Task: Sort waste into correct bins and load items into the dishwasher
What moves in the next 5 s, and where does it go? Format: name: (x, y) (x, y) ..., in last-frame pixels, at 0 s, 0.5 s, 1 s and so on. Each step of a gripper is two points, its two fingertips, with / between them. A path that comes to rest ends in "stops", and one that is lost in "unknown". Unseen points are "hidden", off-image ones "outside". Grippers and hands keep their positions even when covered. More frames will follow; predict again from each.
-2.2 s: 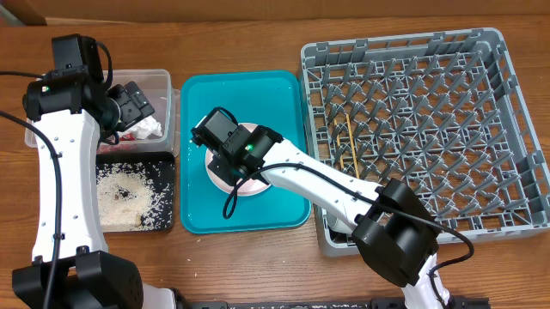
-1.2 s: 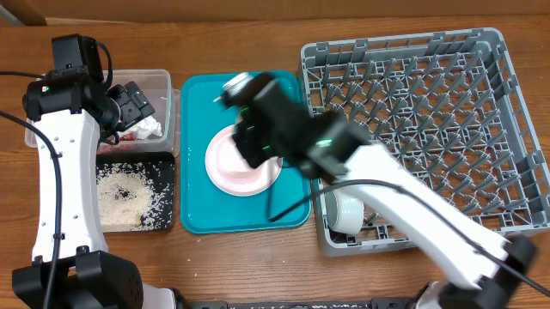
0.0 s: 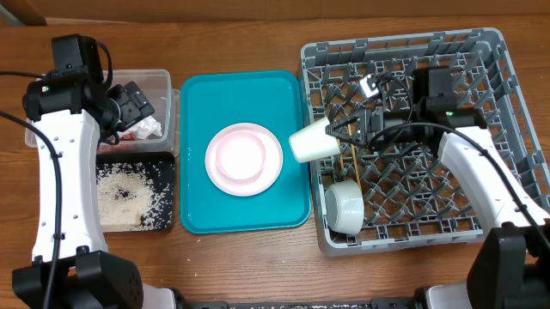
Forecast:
white cup: (315, 142) (320, 151) (327, 145) (330, 102) (325, 65) (313, 61) (304, 68) (306, 74) (314, 82) (322, 91) (324, 93)
robot's right gripper: (327, 133)/(327, 133) (332, 141)/(332, 141) (340, 136)/(340, 136) (343, 94)/(343, 94) (339, 57)/(339, 57) (333, 51)/(333, 51) (315, 62)/(315, 62) (325, 63)/(326, 65) (335, 71)/(335, 72) (344, 72)/(343, 77) (350, 66)/(349, 71)

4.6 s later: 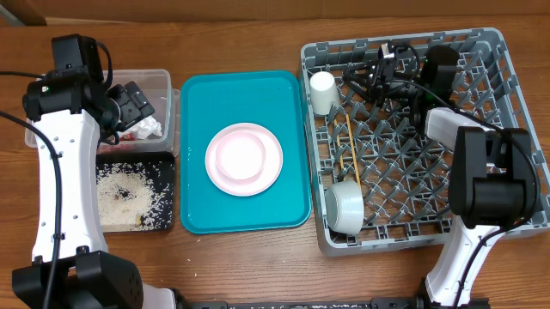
robot's right gripper: (344, 72)/(343, 77) (353, 58)/(353, 63) (353, 61)/(358, 67) (279, 111)/(289, 112) (230, 155)/(241, 151) (226, 167)/(235, 160) (220, 172)/(230, 163) (221, 178)/(229, 169) (228, 178)/(229, 176) stops

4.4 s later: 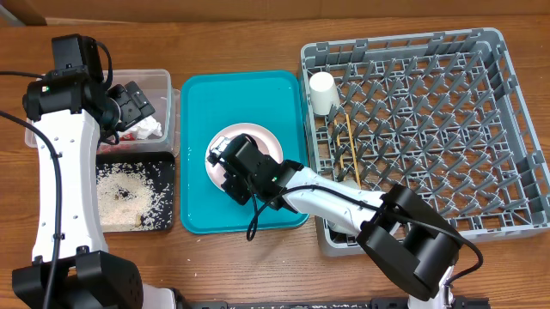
small pink bowl: (241, 156) (241, 156) (241, 156) (241, 156) (240, 155) (240, 154) (265, 115) (325, 94) (325, 107) (325, 120) (326, 132)
robot's right gripper: (229, 177)/(230, 177) (231, 179)/(232, 178) (233, 184)/(237, 179) (233, 186)/(238, 179) (234, 184)/(237, 180) (230, 171)/(230, 171) (256, 122)/(257, 122) (329, 89)/(329, 88) (340, 97)/(340, 97) (322, 117)/(322, 117) (327, 115)/(327, 115)

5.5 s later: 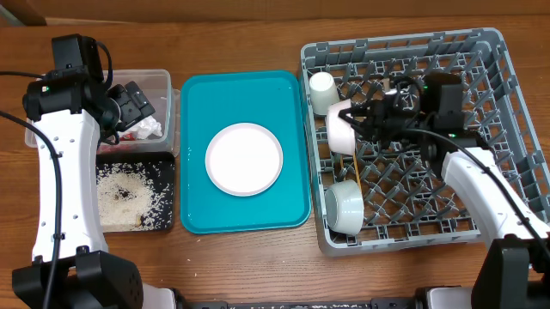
small pink bowl: (340, 128) (335, 130) (338, 139) (343, 145) (364, 119) (366, 130) (366, 132) (366, 132) (368, 136) (370, 140) (370, 140)
robot's right gripper: (341, 116)/(341, 116) (339, 115)/(339, 115) (345, 129)/(345, 131) (360, 121)/(361, 128) (386, 116)/(387, 125) (382, 134)/(385, 143) (395, 140)/(400, 147) (368, 120)/(372, 120) (363, 130)/(367, 131) (351, 124)/(354, 124) (277, 145)/(281, 144)

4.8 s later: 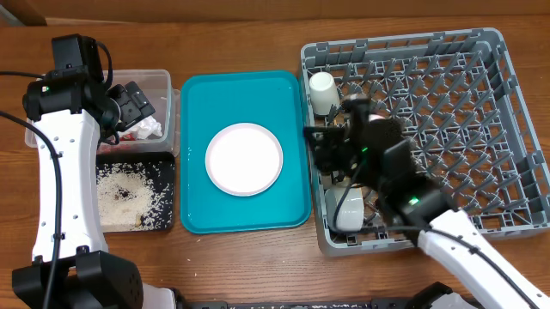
pale pink plate: (244, 160) (244, 160) (244, 160) (244, 160) (244, 160) (244, 160) (241, 161) (237, 163) (235, 164) (234, 167) (232, 175)
robot's right gripper: (302, 132)/(305, 132) (265, 148)/(269, 147) (262, 156)/(265, 155) (264, 150)/(269, 148) (259, 144)/(266, 141) (268, 143)/(279, 138) (274, 147)/(284, 142) (271, 159)/(276, 157) (252, 169)/(284, 154) (261, 166)/(276, 159) (267, 162)/(267, 161)

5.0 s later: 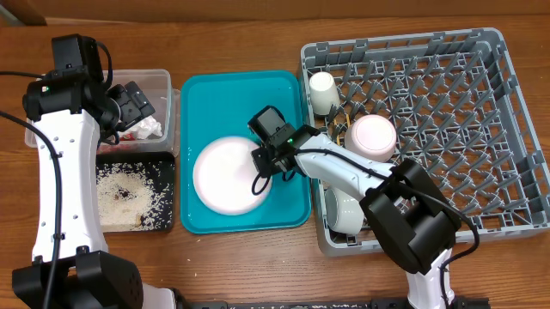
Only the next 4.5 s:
pale pink plate: (232, 175) (239, 160) (359, 77) (455, 55) (452, 64) (426, 78) (409, 86) (405, 85) stops
robot's right gripper: (267, 162)/(267, 161) (273, 138)/(274, 138) (396, 76)/(397, 76) (495, 67)/(495, 67) (468, 71)/(469, 71) (445, 76)/(445, 76) (437, 79)/(438, 79) (423, 78)/(432, 75) (416, 80)/(432, 74) (332, 103)/(373, 88)

